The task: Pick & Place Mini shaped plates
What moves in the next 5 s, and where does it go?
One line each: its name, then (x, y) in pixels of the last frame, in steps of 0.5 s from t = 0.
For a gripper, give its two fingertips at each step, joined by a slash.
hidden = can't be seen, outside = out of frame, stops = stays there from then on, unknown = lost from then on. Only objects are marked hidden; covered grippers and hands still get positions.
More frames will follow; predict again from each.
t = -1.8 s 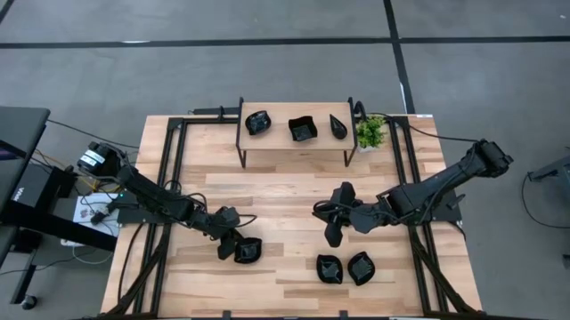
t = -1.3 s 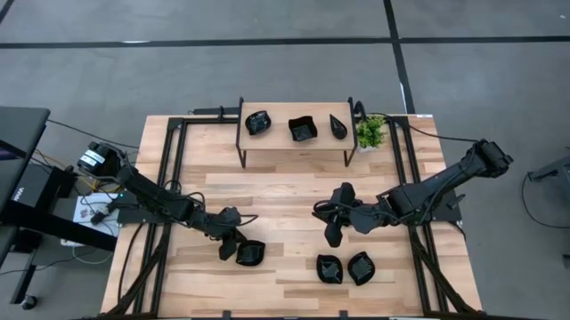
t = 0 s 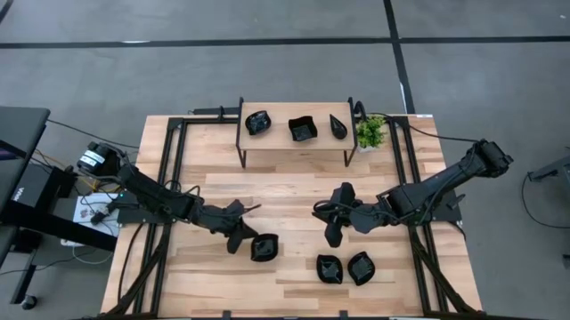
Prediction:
black leaf-shaped mini plate: (264, 247) (269, 242) (274, 237) (282, 224) (288, 204) (294, 184) (282, 142) (264, 120) (262, 120) stops
robot's left gripper: (258, 236)/(258, 236) (260, 234)/(260, 234) (264, 230)/(264, 230) (271, 212)/(271, 212) (276, 191)/(276, 191) (280, 177)/(280, 178) (266, 133)/(266, 133) (251, 115)/(251, 115) stops
robot's right gripper: (312, 210)/(314, 207) (313, 212)/(314, 209) (314, 210)/(315, 206) (333, 186)/(334, 181) (338, 168)/(339, 164) (340, 172)/(341, 168) (339, 169)/(340, 165) (337, 155)/(339, 151) (327, 158)/(329, 154) stops

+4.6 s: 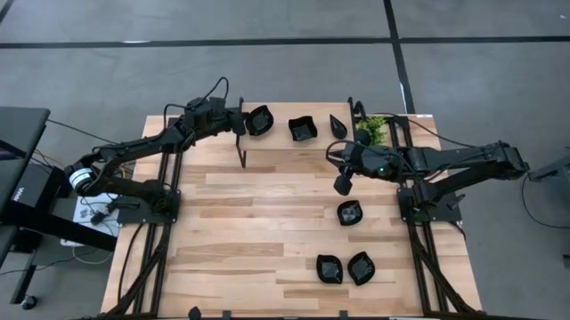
robot's left gripper: (248, 115)/(248, 115) (248, 114)/(248, 114) (248, 114)/(248, 114) (247, 114)/(250, 115) (244, 112)/(247, 114) (266, 176)/(266, 181) (269, 206)/(269, 211) (269, 212)/(268, 217) (258, 231)/(255, 237) (259, 228)/(256, 235) (265, 214)/(263, 220)
robot's right gripper: (326, 158)/(328, 154) (326, 158)/(328, 154) (326, 159)/(328, 155) (326, 159)/(328, 155) (329, 159)/(331, 156) (340, 169)/(341, 165) (340, 204)/(341, 199) (324, 218)/(323, 213) (316, 214)/(316, 209) (344, 213)/(347, 210) (377, 196)/(380, 195)

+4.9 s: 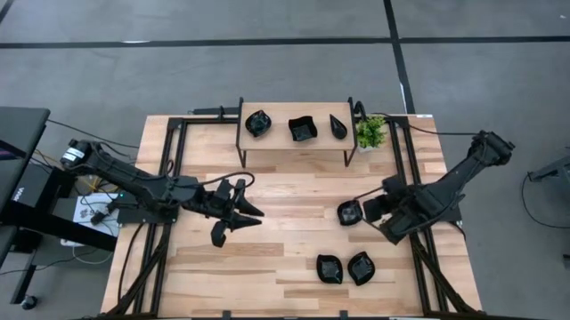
black leaf-shaped mini plate: (350, 212) (349, 212) (349, 212) (348, 212) (349, 212) (349, 213) (347, 214) (344, 216) (336, 219) (326, 220) (313, 214)
robot's left gripper: (264, 216)/(262, 222) (267, 207)/(265, 213) (267, 205)/(265, 212) (267, 206)/(265, 212) (266, 209)/(264, 215) (264, 215)/(262, 221) (264, 215)/(262, 221) (264, 215)/(262, 221) (264, 216)/(262, 222) (267, 217)/(265, 223) (277, 217)/(277, 222)
robot's right gripper: (375, 197)/(378, 196) (371, 199)/(373, 197) (358, 216)/(361, 214) (357, 210)/(362, 208) (353, 206)/(360, 203) (354, 210)/(360, 208) (353, 212)/(356, 210) (353, 211)/(353, 211) (346, 213)/(346, 213) (335, 214)/(335, 214) (322, 207)/(323, 207)

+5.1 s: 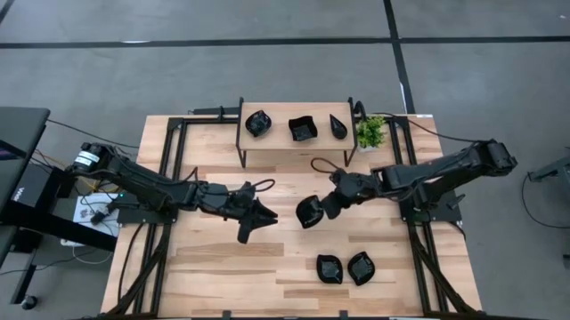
black leaf-shaped mini plate: (310, 212) (309, 210) (308, 208) (307, 204) (304, 203) (297, 208) (293, 210) stops
robot's left gripper: (277, 217)/(277, 222) (279, 207)/(281, 212) (286, 206)/(289, 209) (286, 200)/(290, 202) (286, 200)/(290, 202) (285, 201)/(289, 203) (282, 205)/(287, 208) (283, 204)/(286, 208) stops
robot's right gripper: (320, 204)/(320, 204) (314, 197)/(314, 197) (316, 198)/(316, 198) (316, 194)/(316, 194) (316, 192)/(316, 192) (306, 200)/(306, 200) (302, 201)/(302, 201) stops

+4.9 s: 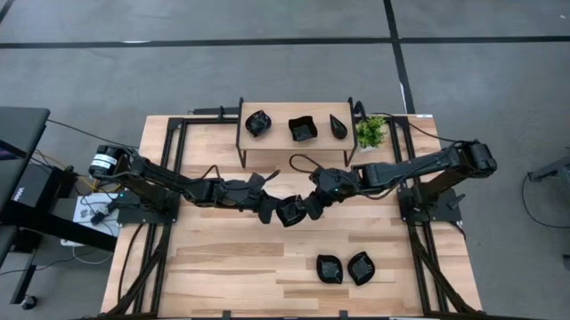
black leaf-shaped mini plate: (290, 211) (289, 212) (283, 199) (275, 180) (257, 141) (255, 130) (253, 124) (258, 115) (259, 116) (258, 118) (260, 121)
robot's left gripper: (284, 203)/(285, 203) (285, 204)/(285, 204) (283, 196)/(283, 196) (271, 173)/(271, 173) (249, 135)/(249, 135) (247, 125)/(247, 125) (246, 120)/(246, 120) (251, 107)/(251, 107) (250, 112)/(250, 112) stops
robot's right gripper: (301, 203)/(302, 202) (314, 192)/(315, 190) (329, 145)/(330, 143) (338, 136)/(339, 136) (344, 129)/(344, 129) (341, 139)/(341, 139) (333, 165)/(333, 165) stops

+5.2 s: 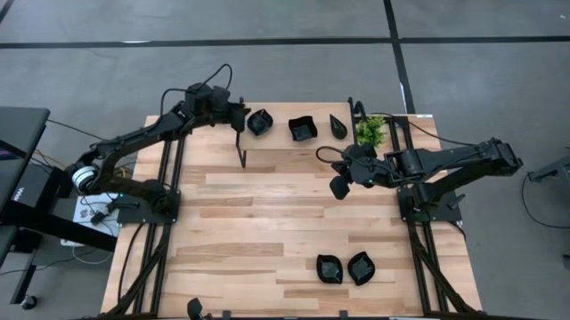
robot's left gripper: (245, 107)/(250, 111) (252, 138)/(256, 142) (256, 199)/(258, 204) (251, 222)/(252, 229) stops
robot's right gripper: (332, 167)/(332, 167) (331, 188)/(331, 188) (341, 212)/(341, 212) (349, 243)/(349, 243) (363, 259)/(364, 258) (372, 260)/(375, 257) (370, 262)/(375, 257) (366, 260)/(371, 254) (366, 265)/(370, 259) stops

